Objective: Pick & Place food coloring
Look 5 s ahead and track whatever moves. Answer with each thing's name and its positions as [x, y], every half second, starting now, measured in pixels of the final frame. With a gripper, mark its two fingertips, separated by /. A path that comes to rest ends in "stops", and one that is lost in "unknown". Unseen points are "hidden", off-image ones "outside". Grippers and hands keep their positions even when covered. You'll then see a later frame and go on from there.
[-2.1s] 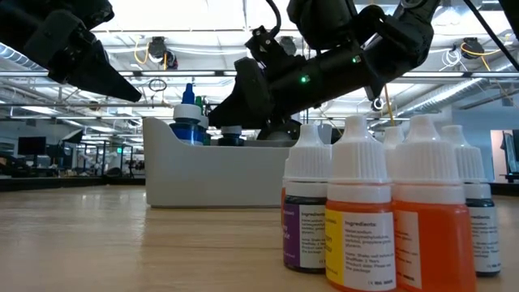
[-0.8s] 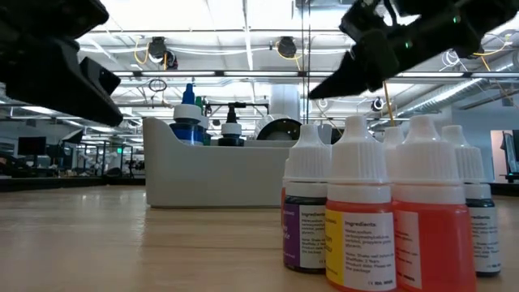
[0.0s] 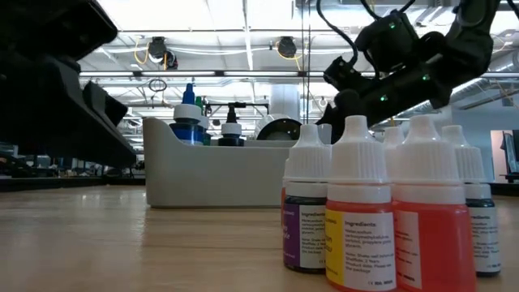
white plastic caddy: [238, 167] [236, 167] [228, 164] [230, 165] [221, 167] stops
blue-capped bottle: [187, 142] [185, 142] [174, 138] [179, 139] [172, 140] stops
green-capped bottle: [197, 147] [195, 147] [188, 144] [191, 144] [184, 144] stops
robot's left gripper: [140, 166]/[140, 166] [159, 202]/[159, 203] [160, 211]/[159, 211] [143, 227]/[142, 227] [109, 227]/[81, 228] [45, 208]/outside [28, 95]/[23, 95] [95, 25]/[94, 25] [125, 61]/[125, 61] [131, 92]/[129, 91] [134, 90]/[132, 90]
robot's right gripper: [297, 146]/[297, 146] [286, 178]/[286, 178] [285, 185]/[285, 185] [285, 185]/[285, 185] [283, 183]/[283, 183] [299, 194]/[299, 194] [354, 146]/[354, 146] [382, 99]/[382, 99] [386, 91]/[386, 91] [390, 71]/[390, 71] [408, 95]/[408, 95]

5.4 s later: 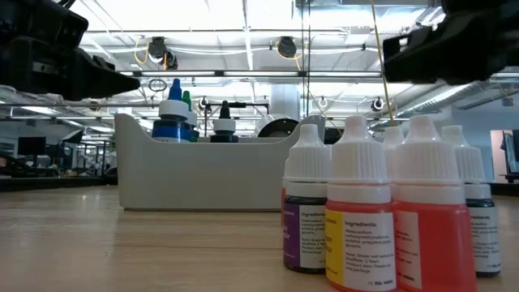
robot's right gripper: [391, 76]/[384, 77] [358, 73]/[356, 73] [449, 78]/[392, 89] [455, 146]/[381, 147] [451, 192]/[381, 188] [435, 182]/[376, 180] [430, 186]/[373, 183] [422, 183]/[368, 181] [419, 181]/[370, 180] [424, 178]/[375, 179] [412, 180]/[368, 181]

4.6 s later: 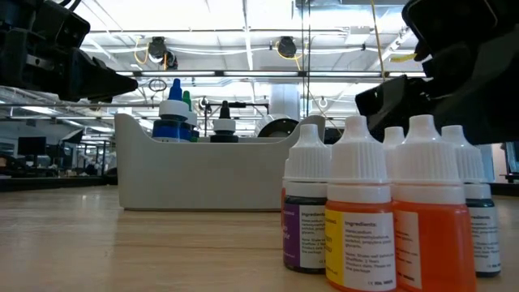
small dark blue bottle: hidden hidden hidden hidden hidden hidden [291, 22] [229, 84] [222, 130] hidden hidden
robot's right gripper: [414, 168]/[368, 170] [412, 180]/[368, 181] [421, 180]/[373, 182] [402, 191]/[375, 192] [402, 193]/[389, 193] [371, 53]/[363, 57] outside [217, 89]/[219, 91] [216, 147]/[219, 147] [218, 157]/[221, 157] [221, 160]/[224, 160]

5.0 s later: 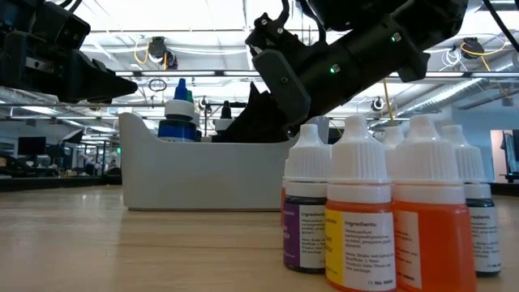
robot's left gripper: [139, 87]/[138, 86] [139, 87]/[138, 86] [139, 87]/[137, 86] [139, 84]/[138, 84] [155, 68]/[154, 67] outside [297, 85]/[281, 65] [324, 116]/[309, 105] [330, 147]/[311, 145] [331, 148]/[321, 149] [325, 151]/[313, 148]
robot's right gripper: [221, 160]/[224, 160] [217, 160]/[222, 160] [249, 41]/[249, 45] [365, 32]/[348, 37] [355, 37]/[355, 37] [385, 55]/[385, 55] [447, 4]/[447, 4] [426, 18]/[426, 18] [425, 13]/[425, 13] [425, 8]/[424, 8] [425, 2]/[424, 2]

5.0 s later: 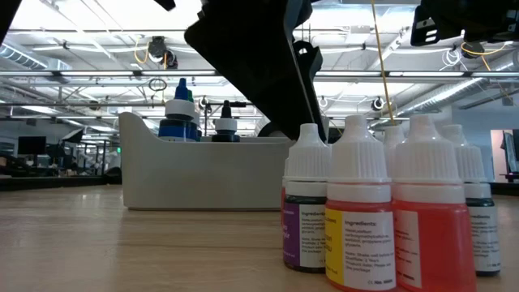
small orange bottle with yellow label: [296, 188] [296, 188] [296, 188] [296, 188] [296, 188] [295, 155] [296, 2] [277, 88] [270, 112] [275, 108] hidden
robot's left gripper: [325, 151]/[313, 148] [324, 149]/[305, 156] [322, 162]/[305, 172] [319, 172]/[301, 184] [314, 175]/[306, 180] [319, 153]/[314, 155] outside [286, 82]/[284, 83] [278, 108]/[275, 109] [282, 112]/[279, 113] [261, 159]/[258, 162]

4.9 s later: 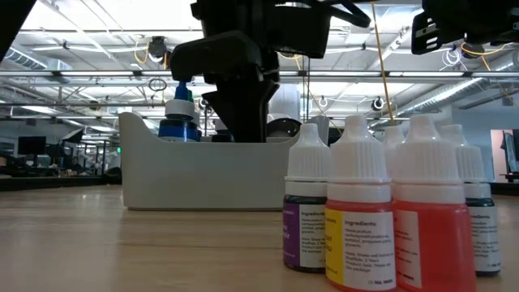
robot's left gripper: [259, 158]/[256, 162] [268, 160]/[266, 163] [267, 161]/[266, 165] [290, 77]/[290, 75] outside [148, 57]/[148, 57] [143, 62]/[140, 60] [185, 5]/[185, 4] outside [336, 47]/outside [332, 120]/[306, 100]
robot's right gripper: [425, 5]/[425, 5] [425, 5]/[425, 5] [426, 5]/[426, 5] [426, 4]/[426, 4] [426, 6]/[426, 6] [422, 18]/[422, 18] [411, 31]/[411, 31] [408, 33]/[408, 33] [408, 31]/[408, 31] stops

